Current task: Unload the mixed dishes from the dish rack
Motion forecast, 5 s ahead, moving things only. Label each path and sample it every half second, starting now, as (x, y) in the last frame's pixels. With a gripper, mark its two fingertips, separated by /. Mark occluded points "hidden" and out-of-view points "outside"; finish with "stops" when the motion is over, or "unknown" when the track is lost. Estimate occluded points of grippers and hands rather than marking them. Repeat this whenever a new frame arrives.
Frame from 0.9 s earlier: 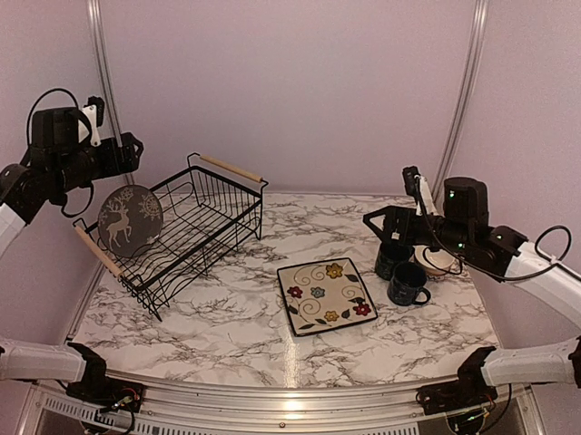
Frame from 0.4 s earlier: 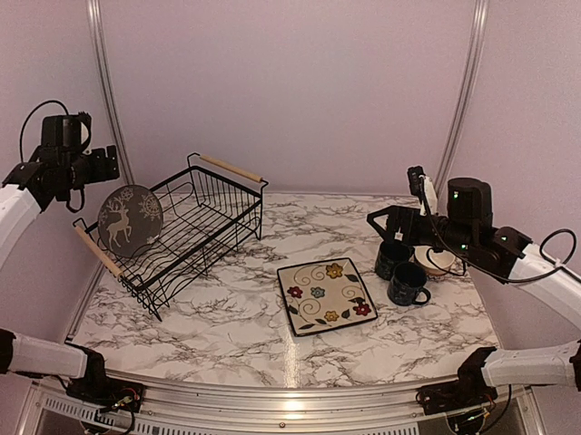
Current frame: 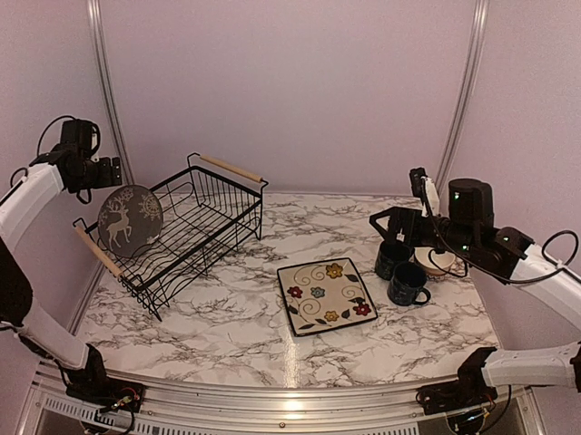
gray reindeer plate: (131, 221) (131, 221) (131, 221) (131, 222) (130, 224) (130, 228) (130, 229) (132, 230) (135, 231) (139, 231) (155, 221)
black wire dish rack: (178, 234) (178, 234) (178, 234) (178, 234) (178, 234) (178, 234) (178, 234) (181, 234) (185, 235) (190, 236) (196, 238)
robot's left gripper: (85, 181)/(117, 175) (95, 194)/(121, 184) (104, 205)/(127, 194) (110, 211)/(128, 202) (111, 210)/(128, 202) (118, 209)/(134, 202) (121, 207)/(133, 206) (122, 210)/(134, 210) (125, 211)/(131, 212) (128, 211)/(133, 211) (132, 200)/(134, 200)
robot's right gripper: (371, 219)/(398, 222) (369, 221)/(396, 224) (367, 218)/(395, 222) (363, 220)/(391, 224) (358, 221)/(386, 225) (357, 220)/(384, 224) stops

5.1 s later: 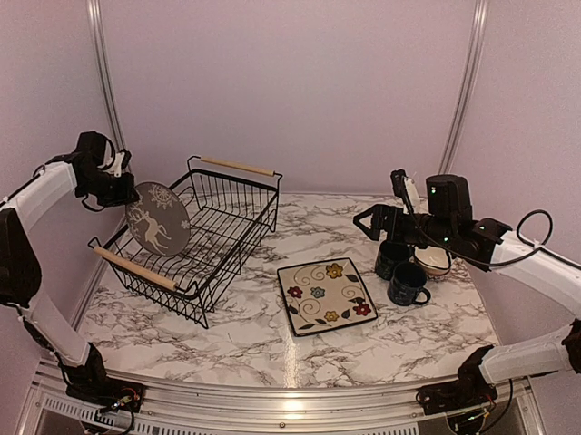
gray reindeer plate: (158, 219) (167, 201) (221, 189) (271, 209) (295, 227) (305, 235) (321, 251) (326, 275) (324, 280) (327, 286) (329, 289)
robot's left gripper: (135, 198)/(136, 197) (137, 184)/(137, 184) (180, 172)/(180, 171) (237, 197)/(238, 196) (260, 213)/(260, 213) (254, 211)/(262, 198) (210, 187)/(230, 170) (209, 190)/(229, 172) (207, 190)/(226, 172) (217, 200)/(237, 184) (217, 201)/(238, 184)
robot's right gripper: (354, 220)/(381, 225) (355, 219)/(381, 224) (338, 211)/(352, 222) (327, 206)/(329, 220) (325, 221)/(326, 228) (325, 239)/(325, 241) (346, 246)/(347, 248) (349, 270)/(351, 271) (345, 275)/(347, 277) (347, 284)/(354, 288) (346, 283)/(365, 291)

